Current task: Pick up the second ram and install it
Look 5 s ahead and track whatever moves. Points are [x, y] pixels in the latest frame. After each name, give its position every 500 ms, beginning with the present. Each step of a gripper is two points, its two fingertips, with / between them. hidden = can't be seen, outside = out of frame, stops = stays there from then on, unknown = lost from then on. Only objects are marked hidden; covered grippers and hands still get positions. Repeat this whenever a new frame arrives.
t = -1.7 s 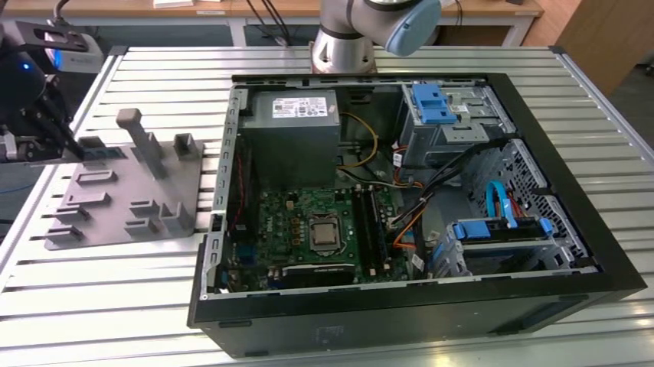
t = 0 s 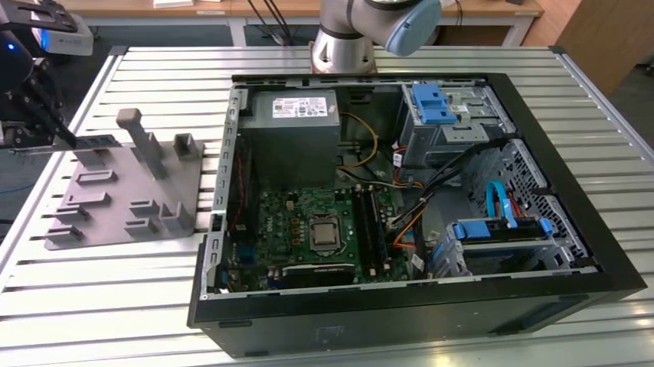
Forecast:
blue RAM stick: [59, 146] [57, 142] [54, 139] [52, 135] [49, 132] [47, 128] [44, 125] [42, 121] [39, 118] [37, 114] [34, 110]
gripper: [67, 147]/[67, 150] [65, 144]/[64, 146] [63, 141]/[62, 143] [61, 137]/[60, 140] [59, 134]/[58, 136] [57, 131]/[56, 133] [54, 127]/[54, 130] [52, 124]/[51, 126] [50, 120]/[49, 123] [47, 117]/[46, 119] [45, 113]/[44, 116]

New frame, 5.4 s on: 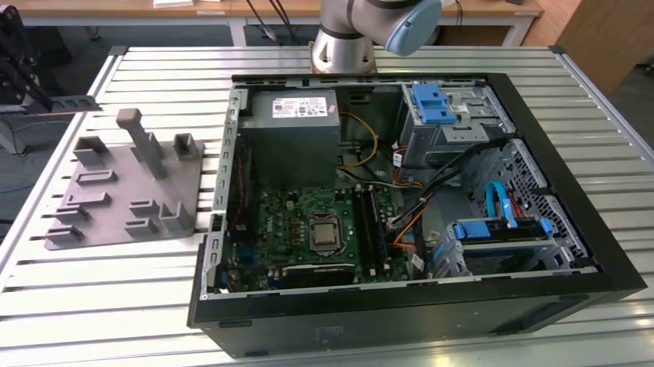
blue RAM stick: [32, 107] [29, 104] [27, 100] [24, 101] [22, 104] [19, 110] [23, 112] [31, 112] [40, 111] [48, 111] [59, 111]
gripper: [43, 110]/[42, 113] [40, 107]/[39, 110] [37, 103]/[36, 105] [35, 100]/[34, 103] [31, 109]/[30, 111] [28, 116]/[26, 119] [27, 117]/[26, 119] [29, 117]/[28, 119] [40, 117]/[39, 119] [55, 116]/[54, 119] [69, 116]/[68, 118]

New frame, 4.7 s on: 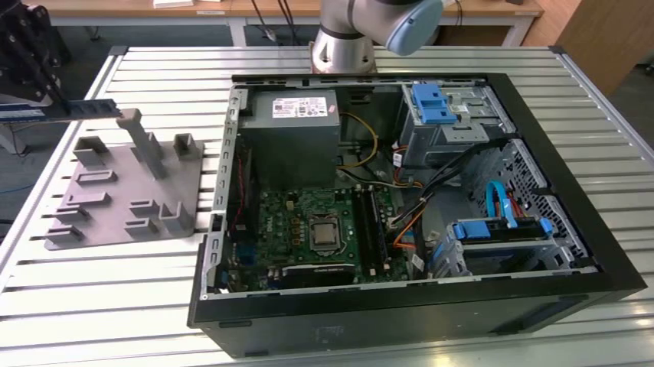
blue RAM stick: [51, 111] [64, 111] [77, 110] [89, 110] [101, 110] [112, 110] [122, 110] [131, 110] [144, 110] [157, 109] [166, 109]
gripper: [61, 116]/[60, 118] [74, 116]/[73, 118] [87, 115]/[86, 118] [99, 115]/[98, 118] [110, 115]/[109, 117] [119, 115]/[118, 117] [128, 115]/[127, 117] [137, 115]/[137, 117] [150, 114]/[149, 117] [163, 114]/[163, 116] [173, 114]/[172, 116]

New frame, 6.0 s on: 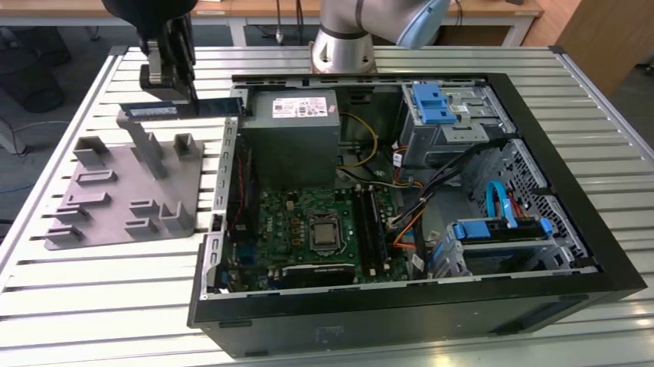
blue RAM stick: [183, 109] [196, 109] [206, 109] [215, 109] [223, 109] [232, 109] [240, 108] [249, 108] [257, 108] [265, 108] [273, 108]
gripper: [191, 114]/[191, 116] [202, 113]/[202, 116] [211, 113]/[210, 116] [220, 113]/[219, 115] [228, 113]/[228, 115] [237, 113]/[237, 115] [245, 113]/[245, 115] [254, 112]/[254, 115] [262, 112]/[262, 115] [269, 112]/[270, 114] [277, 112]/[278, 114]

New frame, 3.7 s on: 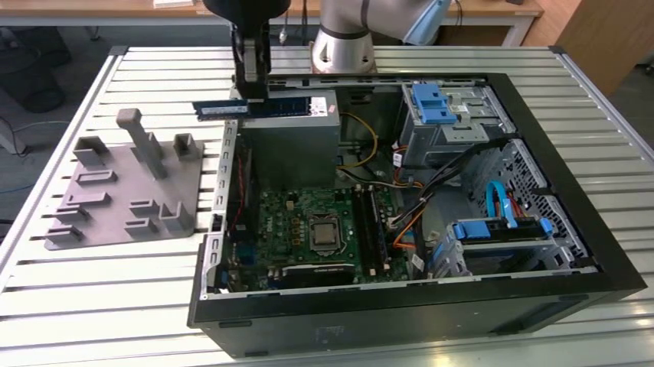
blue RAM stick: [252, 108] [260, 108] [268, 108] [276, 108] [284, 108] [292, 107] [299, 107] [307, 107] [315, 107] [323, 107] [332, 107]
gripper: [257, 112]/[257, 115] [265, 112]/[265, 115] [273, 112]/[273, 114] [281, 112]/[281, 114] [289, 112]/[289, 114] [297, 112]/[297, 114] [304, 112]/[305, 114] [312, 111]/[312, 114] [320, 111]/[320, 113] [328, 111]/[328, 113] [336, 111]/[336, 113]

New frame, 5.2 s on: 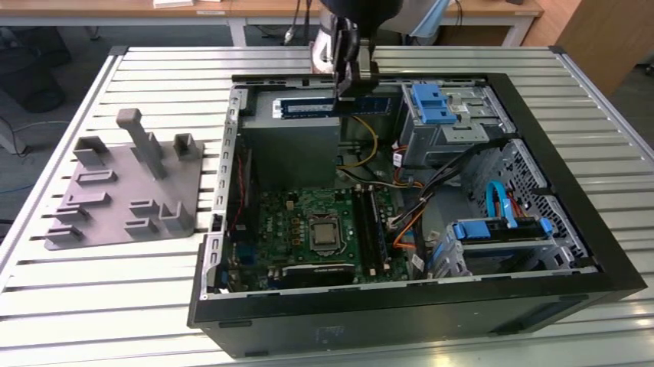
blue RAM stick: [335, 107] [343, 107] [350, 107] [352, 108] [353, 111] [353, 116] [353, 123] [353, 135] [354, 147] [355, 157] [355, 164]
gripper: [340, 111]/[340, 113] [349, 111]/[350, 113] [355, 111]/[355, 113] [355, 111]/[356, 113] [356, 115]/[356, 117] [356, 117]/[356, 119] [356, 126]/[356, 129] [357, 138]/[357, 140] [359, 151]/[359, 154] [360, 161]/[360, 164] [360, 167]/[360, 170]

